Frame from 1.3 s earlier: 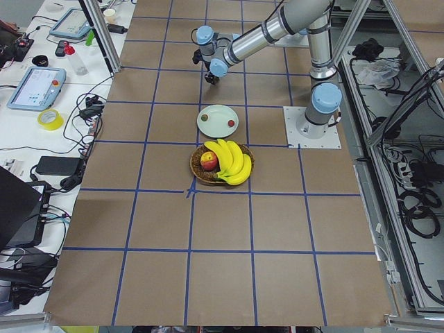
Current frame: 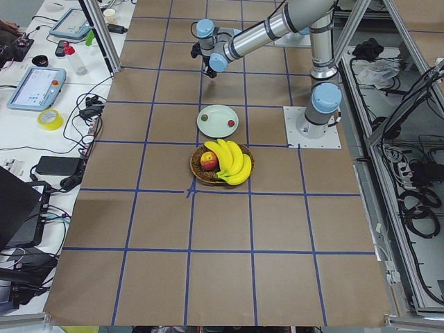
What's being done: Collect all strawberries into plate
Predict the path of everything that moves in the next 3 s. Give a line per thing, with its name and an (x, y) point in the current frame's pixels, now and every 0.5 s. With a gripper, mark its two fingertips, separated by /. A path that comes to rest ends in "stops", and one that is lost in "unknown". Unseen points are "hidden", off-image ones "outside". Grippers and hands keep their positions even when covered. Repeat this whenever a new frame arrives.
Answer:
robot's left gripper: (211, 78)/(214, 74) (202, 89)/(204, 85) (205, 111)/(205, 105) (211, 117)/(211, 111) (212, 118)/(212, 107) (200, 102)/(200, 86) (202, 68)/(202, 53)

